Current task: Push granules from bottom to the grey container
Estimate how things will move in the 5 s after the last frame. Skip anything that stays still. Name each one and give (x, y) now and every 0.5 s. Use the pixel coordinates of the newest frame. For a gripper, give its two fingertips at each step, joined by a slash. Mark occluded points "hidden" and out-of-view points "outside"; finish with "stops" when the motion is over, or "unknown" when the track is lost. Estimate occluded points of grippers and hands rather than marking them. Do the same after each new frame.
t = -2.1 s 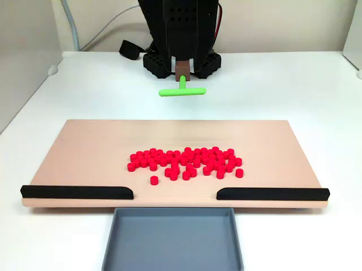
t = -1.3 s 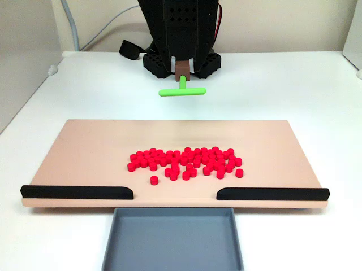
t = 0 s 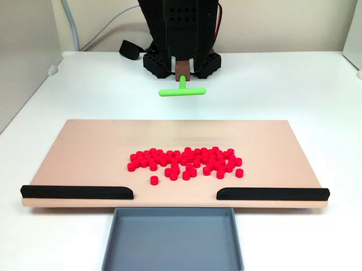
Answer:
green T-shaped pusher with brown handle: (182, 81) (183, 80) (183, 79) (184, 79) (186, 79) (187, 87) (188, 96) (188, 106) (186, 116) (183, 121) (182, 126)
gripper: (174, 73)/(186, 73) (174, 73)/(186, 73) (174, 71)/(186, 71) (178, 71)/(190, 71) (178, 71)/(189, 71) (177, 80)/(188, 80) (182, 85)/(192, 85) (181, 92)/(191, 92) (179, 104)/(189, 104) (177, 110)/(187, 110) (176, 114)/(186, 114)

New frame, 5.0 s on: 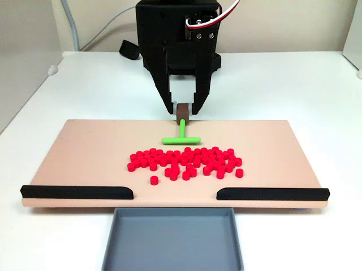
green T-shaped pusher with brown handle: (182, 126) (182, 129) (183, 130) (184, 134) (184, 140) (183, 144) (183, 147) (182, 138) (183, 108) (183, 86) (181, 87)
gripper: (176, 114)/(186, 114) (176, 118)/(185, 118) (177, 120)/(187, 120) (178, 124)/(188, 124) (178, 130)/(188, 130) (178, 136)/(188, 136) (178, 139)/(189, 139) (176, 132)/(186, 132) (175, 90)/(186, 90) (173, 76)/(184, 76) (173, 74)/(184, 74)

